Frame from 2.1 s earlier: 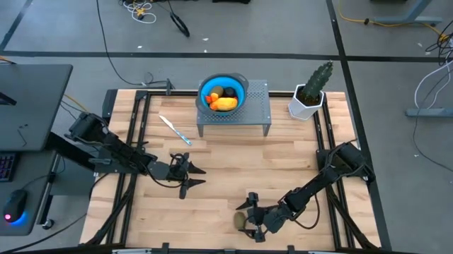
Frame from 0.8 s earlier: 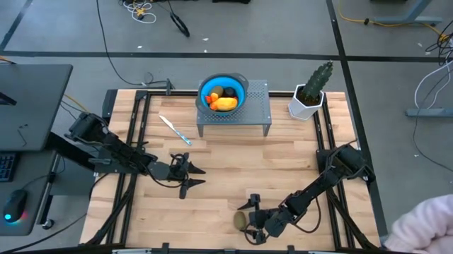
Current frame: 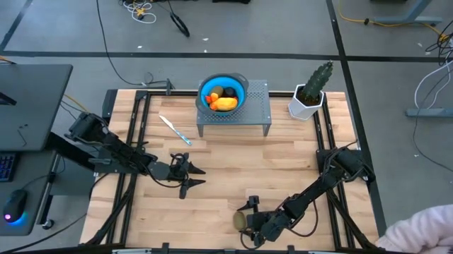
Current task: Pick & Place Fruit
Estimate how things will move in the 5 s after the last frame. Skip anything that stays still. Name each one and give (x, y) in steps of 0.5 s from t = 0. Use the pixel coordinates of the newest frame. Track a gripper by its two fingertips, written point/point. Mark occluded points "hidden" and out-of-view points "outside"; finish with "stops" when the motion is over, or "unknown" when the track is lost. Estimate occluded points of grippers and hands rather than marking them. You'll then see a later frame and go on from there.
brown kiwi: (239, 221) (231, 204) (223, 187) (216, 164) (217, 120) (219, 93) (220, 92) stops
robot's left gripper: (206, 173)/(206, 181) (206, 173)/(206, 181) (206, 173)/(206, 181) (206, 176)/(205, 184) (205, 177)/(204, 185) (204, 178)/(204, 187) (204, 178)/(204, 187) (204, 178)/(204, 187) (203, 172)/(203, 180) (182, 142)/(185, 148) (178, 134)/(184, 139)
robot's right gripper: (239, 231)/(237, 211) (239, 230)/(237, 211) (232, 224)/(233, 206) (208, 174)/(213, 157) (210, 111)/(221, 97) (214, 100)/(224, 86) (217, 94)/(230, 79) (224, 148)/(226, 129) (238, 185)/(241, 167) (233, 187)/(236, 169) (234, 189)/(235, 171)

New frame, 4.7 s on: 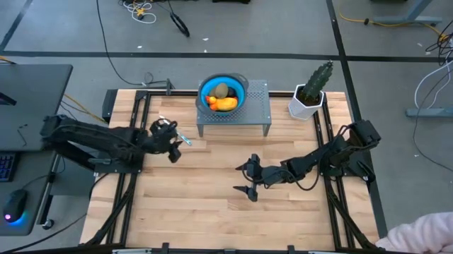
knife with blue handle: (176, 131) (176, 131) hidden hidden hidden (174, 131) (171, 133) (170, 134) stops
robot's left gripper: (178, 135)/(183, 141) (178, 133)/(184, 138) (176, 128)/(182, 132) (176, 129)/(182, 132) (178, 128)/(184, 131) (176, 131)/(182, 135) (169, 131)/(175, 135) (169, 134)/(176, 138) (168, 135)/(175, 139) (168, 138)/(174, 141) (168, 142)/(173, 145)

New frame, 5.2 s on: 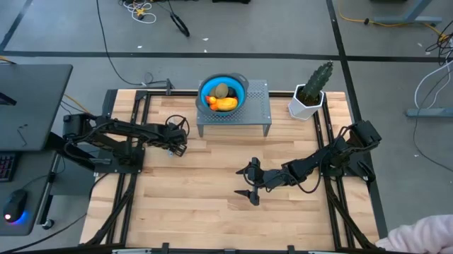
knife with blue handle: (169, 138) (170, 138) (168, 143) (169, 152) (188, 155) (212, 162) (219, 169) stops
robot's left gripper: (169, 144)/(174, 147) (170, 146)/(172, 148) (166, 151)/(167, 152) (163, 156)/(165, 157) (184, 159)/(185, 160) (210, 164)/(210, 166) (220, 171)/(219, 173) stops
robot's right gripper: (235, 192)/(236, 174) (235, 192)/(236, 174) (235, 192)/(236, 174) (235, 193)/(236, 175) (232, 193)/(232, 174) (228, 179)/(230, 159) (222, 172)/(225, 152) (222, 170)/(223, 157) (217, 169)/(218, 156) (220, 181)/(220, 167) (224, 180)/(226, 167)

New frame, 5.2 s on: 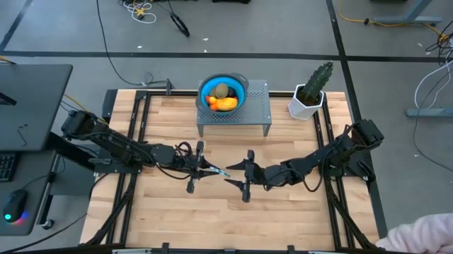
robot's right gripper: (225, 179)/(226, 168) (226, 177)/(227, 171) (226, 177)/(227, 171) (225, 173)/(225, 169) (221, 174)/(221, 170) (220, 171)/(221, 167) (219, 169)/(220, 164) (220, 171)/(221, 163) (221, 171)/(221, 166) (220, 168)/(221, 164) (220, 167)/(220, 163)

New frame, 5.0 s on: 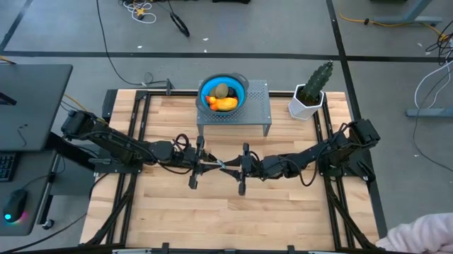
robot's left gripper: (221, 165)/(221, 168) (222, 161)/(221, 166) (221, 153)/(220, 162) (220, 156)/(220, 165) (209, 155)/(210, 163) (202, 156)/(205, 163) (200, 160)/(202, 168) (201, 163)/(203, 171) stops
robot's right gripper: (220, 167)/(220, 163) (219, 165)/(220, 161) (219, 162)/(220, 158) (222, 168)/(222, 164) (224, 164)/(225, 159) (219, 157)/(221, 153) (220, 152)/(223, 148) (219, 154)/(224, 149) (220, 150)/(226, 145) (220, 150)/(226, 145) (219, 159)/(223, 154)

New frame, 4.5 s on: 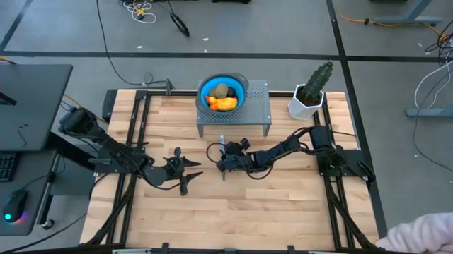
knife with blue handle: (223, 157) (225, 170) (227, 182) (229, 189) (233, 193) (234, 193) (236, 196) (240, 201) stops
robot's right gripper: (220, 150)/(226, 145) (219, 159)/(223, 154) (226, 185)/(226, 179) (244, 192)/(243, 185) (227, 194)/(226, 187) (230, 197)/(229, 191) (233, 199)/(232, 195) (242, 205)/(241, 201) (241, 203)/(239, 199) (232, 206)/(232, 202) (245, 213)/(246, 209)

